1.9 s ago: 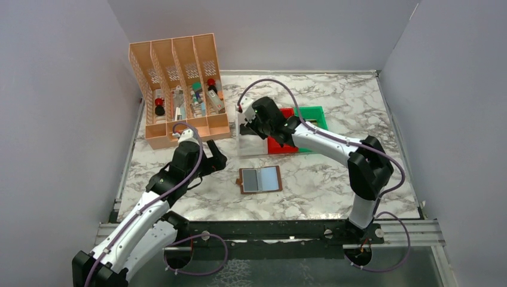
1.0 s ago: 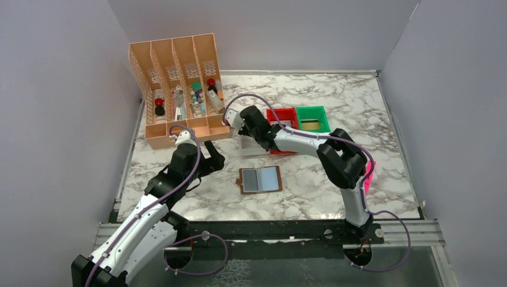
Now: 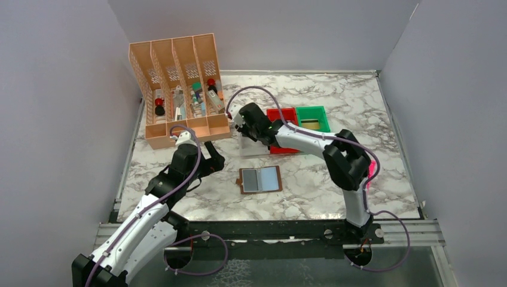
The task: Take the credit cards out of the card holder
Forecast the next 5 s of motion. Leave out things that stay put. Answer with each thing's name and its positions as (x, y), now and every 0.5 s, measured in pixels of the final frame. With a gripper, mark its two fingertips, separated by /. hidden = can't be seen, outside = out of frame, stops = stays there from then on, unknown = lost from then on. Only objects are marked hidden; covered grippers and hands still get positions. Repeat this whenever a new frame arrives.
robot's left gripper: (203, 164)/(223, 158) (204, 166)/(224, 159) (204, 167)/(224, 160) (204, 167)/(224, 160) (204, 167)/(224, 160) (205, 169)/(225, 162) (205, 169)/(225, 162) (205, 169)/(225, 162) (205, 169)/(225, 162) (220, 172)/(237, 167) (224, 169)/(239, 164)
robot's right gripper: (251, 132)/(255, 127) (260, 168)/(264, 166) (254, 181)/(259, 179) (248, 181)/(256, 178) (252, 180)/(255, 179) (251, 180)/(257, 178) (246, 182)/(255, 179) (248, 178)/(251, 177) (248, 177)/(248, 177) (247, 182)/(247, 181) (243, 183)/(253, 179)

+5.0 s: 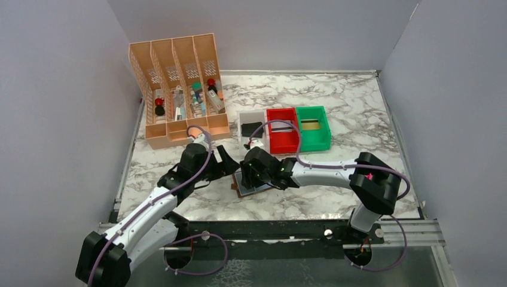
brown card holder: (254, 181) (254, 181) (254, 182) (253, 182) (250, 184) (247, 187) (247, 188) (246, 188) (246, 188) (245, 188) (247, 183)
black credit card: (245, 183) (245, 184) (245, 184) (244, 185) (241, 188) (239, 192) (239, 192) (238, 193) (237, 193) (236, 193) (238, 187)
robot's left gripper: (224, 170)/(239, 165) (212, 167)/(228, 159) (209, 167)/(225, 159) (209, 169)/(225, 161) (216, 170)/(233, 163) (226, 172)/(239, 168) (215, 168)/(229, 161) (208, 170)/(222, 162) (206, 170)/(220, 161) (206, 171)/(220, 162) (215, 173)/(230, 165)
robot's right gripper: (243, 182)/(253, 179) (240, 184)/(250, 179) (244, 180)/(249, 178) (246, 179)/(246, 179) (244, 182)/(244, 182) (243, 179)/(243, 179) (240, 192)/(249, 185) (237, 197)/(245, 187) (239, 190)/(240, 189) (239, 188)/(239, 188) (242, 185)/(242, 185)

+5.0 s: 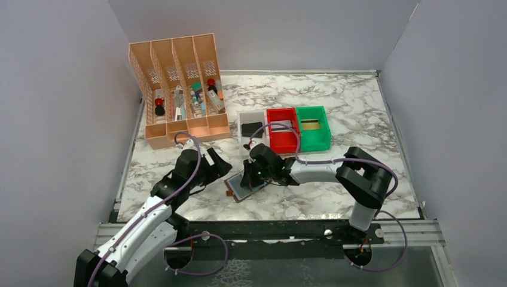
black credit card: (238, 187) (242, 185) (244, 182) (247, 182) (253, 180) (259, 178) stops
robot's left gripper: (216, 173)/(231, 165) (226, 173)/(239, 168) (232, 175)/(243, 170) (241, 179)/(253, 176) (248, 175)/(257, 172) (261, 171)/(269, 169) (249, 166)/(259, 163) (248, 177)/(259, 174) (251, 179)/(260, 176) (252, 179)/(255, 177) (252, 178)/(254, 177)
robot's right gripper: (242, 184)/(242, 184) (244, 180)/(244, 180) (247, 178)/(247, 178) (249, 178)/(249, 178) (252, 173)/(255, 173) (277, 176)/(282, 176) (262, 175)/(265, 174) stops

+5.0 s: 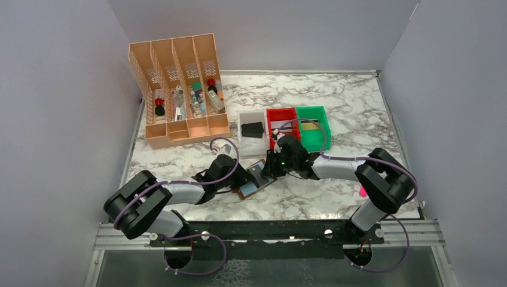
black credit card: (257, 178) (257, 178) (255, 178) (255, 178) (254, 177) (253, 177) (251, 177) (248, 177) (241, 170) (245, 168) (252, 168)
robot's left gripper: (252, 178)/(254, 177) (253, 177)/(253, 177) (251, 178)/(251, 178) (252, 178)/(252, 178) (251, 178)/(252, 178) (252, 178)/(254, 177) (253, 179)/(253, 179) (250, 179)/(250, 179) (241, 171)/(241, 171) (247, 167)/(247, 167) (256, 170)/(256, 170)

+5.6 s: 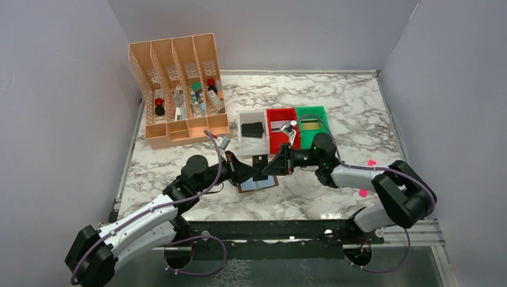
black credit card: (260, 167) (262, 168) (263, 171) (264, 168) (268, 155) (271, 138) hidden hidden hidden hidden hidden
robot's left gripper: (258, 169)/(258, 169) (260, 171)/(260, 171) (261, 174)/(261, 174) (243, 166)/(258, 171) (216, 152)/(238, 150) (199, 151)/(224, 148) (193, 155)/(218, 153) (185, 154)/(210, 150) stops
robot's right gripper: (262, 173)/(261, 173) (263, 174)/(263, 173) (264, 174)/(264, 174) (265, 172)/(265, 172) (269, 158)/(269, 158) (269, 139)/(269, 139) (252, 128)/(252, 128) (254, 127)/(254, 127) (256, 129)/(256, 129) (255, 129)/(255, 128) (254, 133)/(256, 129)

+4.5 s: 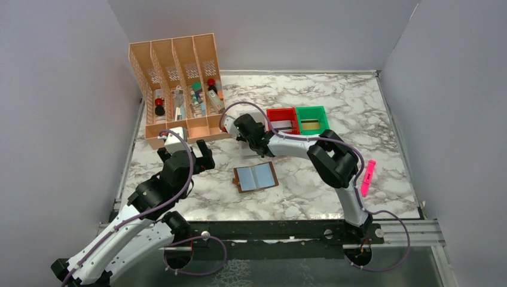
robot's right gripper: (255, 129)/(255, 128) (254, 133)/(256, 129) (253, 129)/(258, 122) (255, 156)/(264, 151) (252, 179)/(263, 175) (243, 180)/(256, 174) (241, 183)/(255, 178) (238, 181)/(253, 175) (241, 179)/(251, 174) (241, 181)/(254, 175) (251, 177)/(267, 170)

